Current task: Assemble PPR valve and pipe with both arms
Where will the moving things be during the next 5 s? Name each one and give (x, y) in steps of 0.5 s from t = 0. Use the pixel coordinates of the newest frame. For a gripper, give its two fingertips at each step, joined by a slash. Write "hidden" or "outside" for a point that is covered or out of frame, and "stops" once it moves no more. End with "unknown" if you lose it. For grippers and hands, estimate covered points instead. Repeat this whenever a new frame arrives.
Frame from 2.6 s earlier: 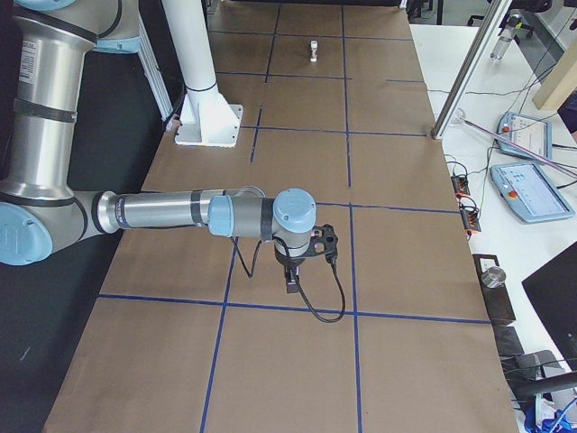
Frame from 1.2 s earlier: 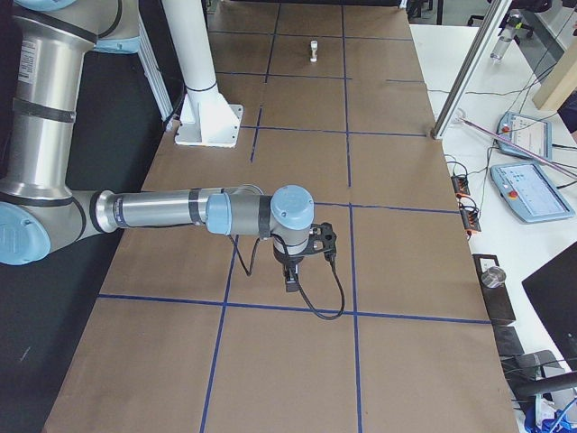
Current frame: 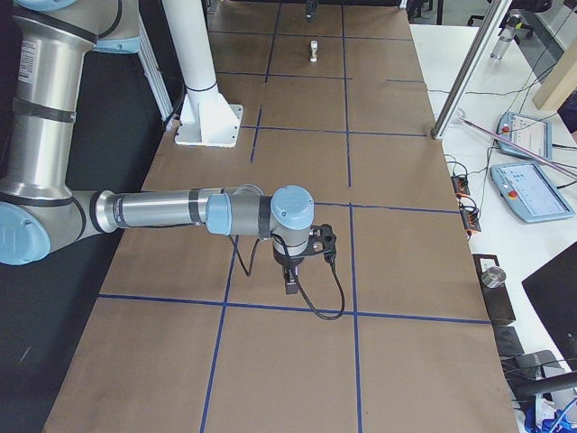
white PPR valve: (314, 51) (314, 51) (314, 51) (314, 51) (314, 51) (314, 51) (314, 51) (314, 71) (315, 94) (315, 114) (313, 119)
robot's left gripper: (313, 14)/(309, 19) (313, 30)/(309, 37) (313, 40)/(308, 47) (314, 41)/(310, 48) (314, 42)/(310, 48) (316, 42)/(312, 48) (316, 44)/(314, 47) (324, 49)/(322, 52) (319, 80)/(319, 83) (317, 102)/(317, 107) (314, 111)/(314, 116)

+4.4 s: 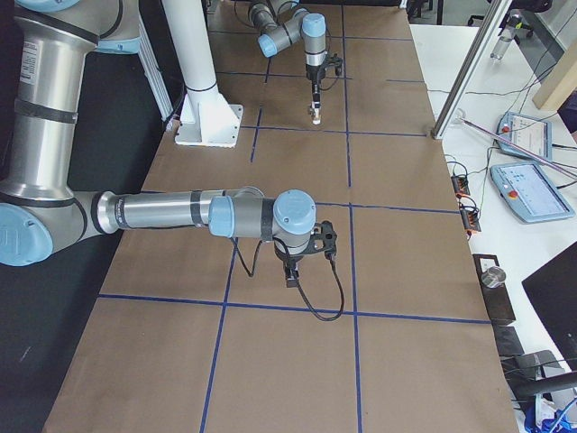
small chrome pipe fitting: hidden hidden hidden hidden hidden (311, 246) (311, 246) (311, 246) (311, 246) (313, 222) (315, 191)
robot's left gripper: (317, 100)/(317, 105) (315, 111)/(315, 116) (312, 113)/(312, 118) (312, 113)/(311, 119) (312, 108)/(310, 119) (309, 96)/(307, 106) (307, 87)/(305, 96) (306, 85)/(305, 94) (306, 84)/(305, 93) stops
robot's right gripper: (286, 248)/(290, 279) (287, 248)/(290, 279) (287, 248)/(290, 278) (287, 248)/(290, 279) (288, 245)/(292, 276) (289, 238)/(295, 267) (299, 223)/(305, 248) (306, 237)/(315, 260) (307, 239)/(315, 260) (308, 242)/(312, 254) (311, 224)/(313, 231)

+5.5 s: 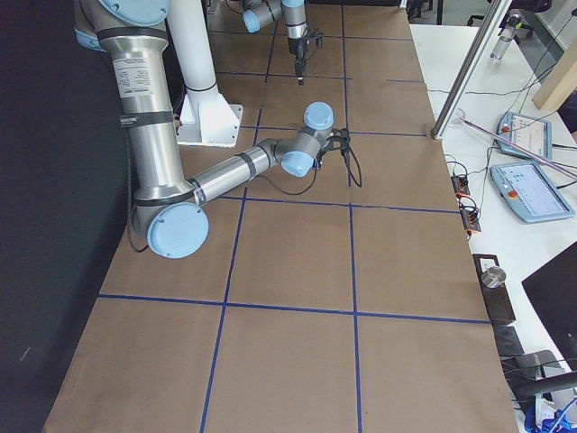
small chrome pipe fitting: (317, 162) (311, 127) (307, 103) (308, 105) (309, 107) stops
robot's right gripper: (316, 154)/(316, 161) (315, 107)/(313, 113) (308, 103)/(305, 108) (308, 105)/(305, 110) (310, 107)/(307, 111) (312, 106)/(309, 111) (312, 109)/(310, 113) (312, 109)/(310, 114) (314, 107)/(308, 115) (315, 99)/(307, 111) (310, 105)/(301, 122)

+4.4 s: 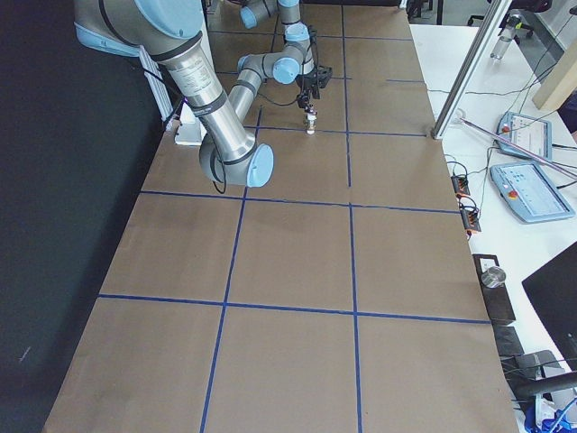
robot's left gripper: (297, 70)/(296, 79) (297, 68)/(295, 78) (296, 56)/(292, 66) (301, 32)/(295, 41) (304, 2)/(298, 10) outside stops
robot's right gripper: (315, 100)/(308, 112) (310, 102)/(302, 119) (312, 138)/(306, 157) (307, 199)/(309, 223) (299, 256)/(306, 286) (298, 259)/(305, 290) (299, 259)/(306, 290) (298, 261)/(306, 292) (297, 261)/(305, 292) (295, 263)/(302, 293) (293, 266)/(299, 297)

